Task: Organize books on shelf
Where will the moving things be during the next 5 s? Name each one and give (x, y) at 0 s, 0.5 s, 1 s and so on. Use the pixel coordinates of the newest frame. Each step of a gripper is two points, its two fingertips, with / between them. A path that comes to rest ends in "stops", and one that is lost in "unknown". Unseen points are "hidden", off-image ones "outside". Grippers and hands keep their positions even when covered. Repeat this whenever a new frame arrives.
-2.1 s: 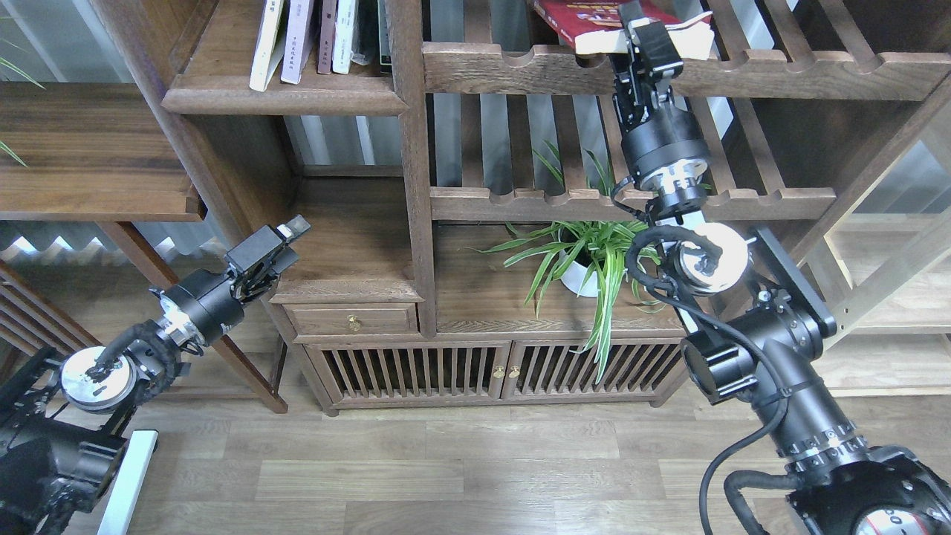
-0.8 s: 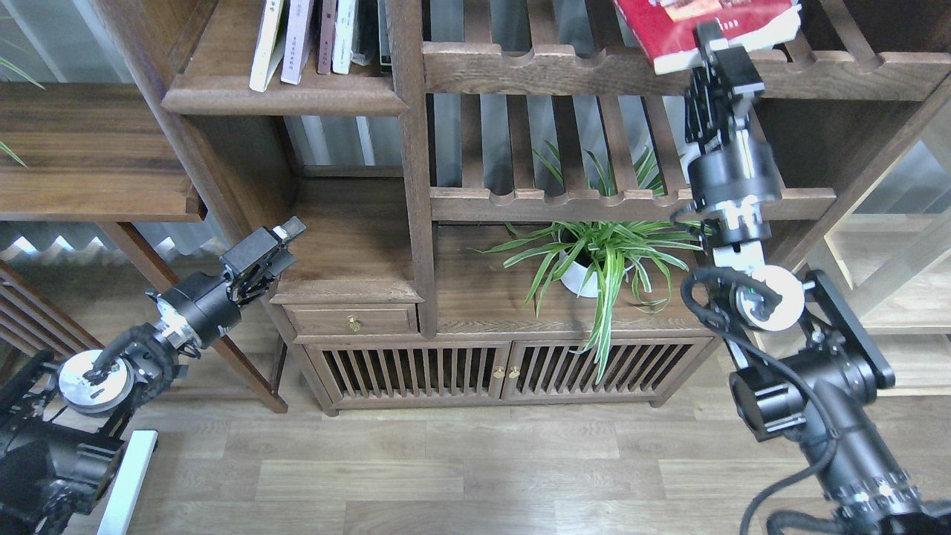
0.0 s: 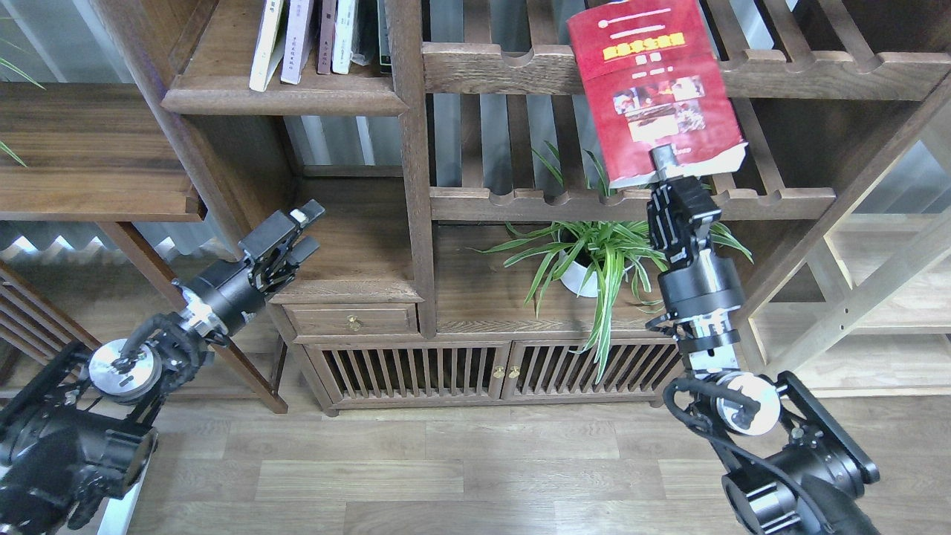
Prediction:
red book: (655, 91) (649, 157) (654, 233) (571, 267) (528, 260) (492, 288) (485, 312) (481, 314) (481, 311) (472, 317) (460, 320)
robot's left gripper: (305, 204)/(353, 250) (350, 222)/(392, 271) (401, 243)/(440, 294) (426, 254)/(468, 302) (438, 270)/(481, 316) (437, 288)/(477, 331) (445, 292)/(474, 322) (448, 299)/(466, 318) (459, 310)/(461, 313) (459, 318)/(461, 320) (448, 342)/(450, 344)
robot's right gripper: (652, 155)/(648, 156) (634, 229)/(631, 230) (642, 271)/(639, 272) (571, 307)/(568, 308) (529, 302)/(526, 303) (495, 330)/(493, 332) (490, 352)/(487, 353) (488, 357)/(485, 359) (489, 360)/(486, 362) (489, 364)/(486, 366) (495, 352)/(487, 358)

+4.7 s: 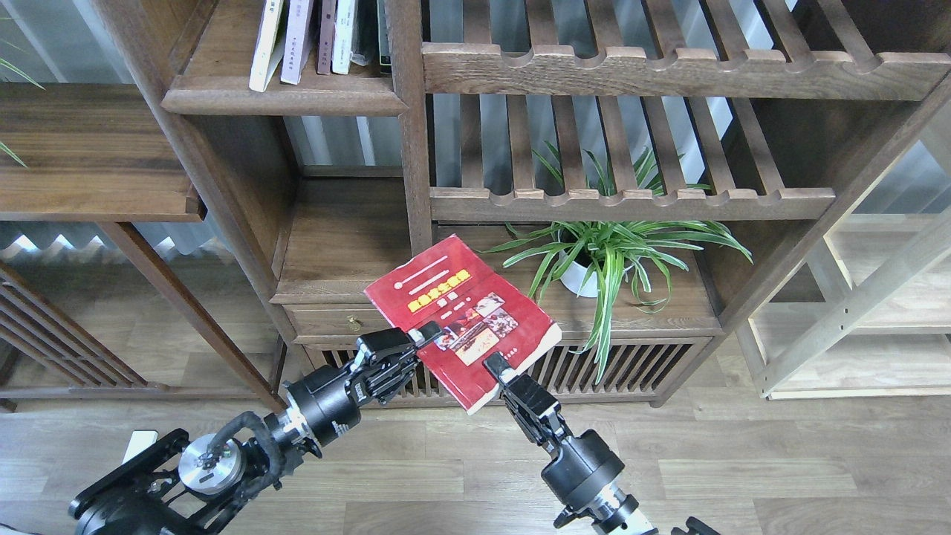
red book: (462, 322) (458, 318) (448, 312) (405, 307) (352, 277) (300, 229) (246, 181) (158, 125) (102, 78) (86, 48) (91, 33)
robot's left gripper: (450, 337)/(452, 339) (449, 337)/(449, 337) (443, 328)/(444, 328) (387, 327)/(387, 328) (327, 306)/(327, 307) (277, 257)/(277, 257) (245, 210)/(245, 211) (164, 165)/(165, 166) (84, 99)/(85, 100) (60, 48)/(62, 50) (106, 33)/(108, 35)
robot's right gripper: (493, 356)/(491, 358) (516, 347)/(483, 372) (585, 318)/(528, 352) (621, 301)/(561, 328) (619, 298)/(559, 326) (619, 292)/(560, 319) (622, 287)/(562, 313) (620, 288)/(560, 314) (616, 286)/(557, 312) stops

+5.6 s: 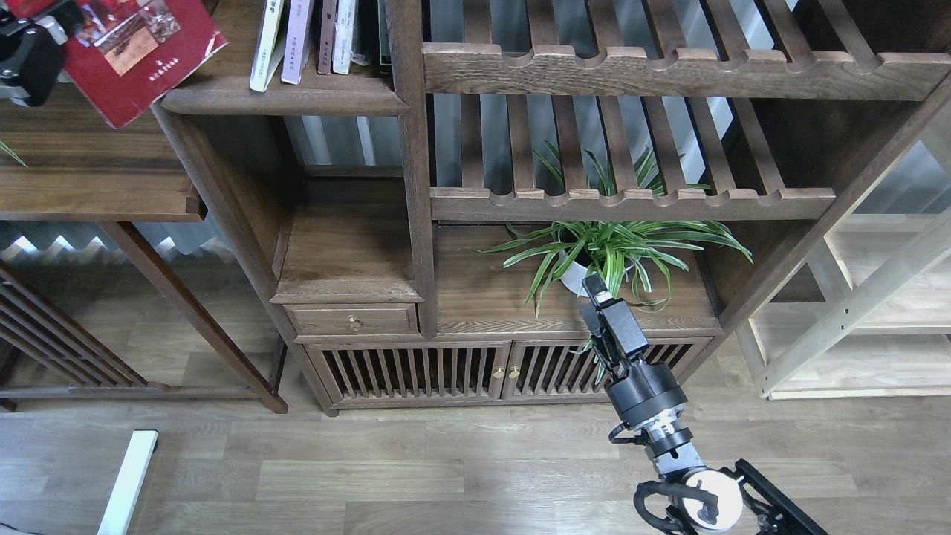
red book: (97, 16) (123, 12) (168, 7) (151, 9) (133, 9) (130, 9) (151, 9) (183, 8) (213, 7) (231, 10) (246, 14)
robot's left gripper: (76, 7)/(78, 10) (94, 6)/(95, 8) outside outside outside outside outside outside outside outside outside
robot's right gripper: (617, 279)/(558, 305) (618, 279)/(558, 305) (626, 277)/(565, 302) (626, 275)/(566, 300) (627, 277)/(567, 302) (628, 277)/(567, 302) (627, 276)/(567, 301) (627, 276)/(566, 301) (629, 276)/(568, 300) (630, 281)/(569, 305) (636, 294)/(575, 317)

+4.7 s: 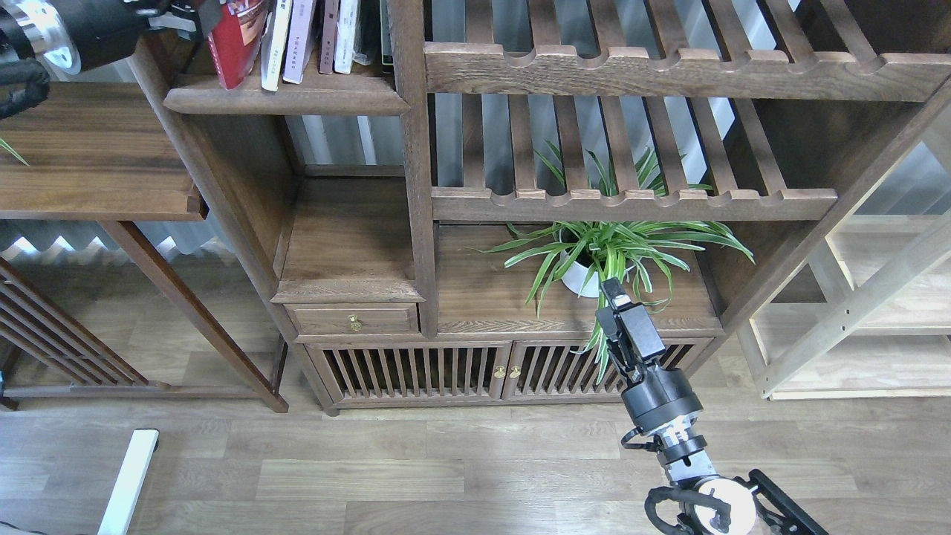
red book: (236, 13) (244, 15) (240, 16) (236, 18) (240, 23) (243, 31) stops
robot's left gripper: outside/(235, 2) outside outside/(220, 20) outside/(222, 33) outside/(233, 36) outside/(234, 36) outside/(241, 27) outside/(208, 25) outside/(213, 37) outside/(242, 71) (266, 67)/(302, 149)
robot's right gripper: (634, 284)/(574, 308) (636, 303)/(576, 326) (636, 302)/(576, 325) (636, 299)/(575, 322) (636, 299)/(575, 322) (636, 299)/(575, 322) (636, 298)/(575, 321) (632, 291)/(572, 314) (629, 282)/(568, 306) (626, 266)/(564, 291) (625, 263)/(563, 288)

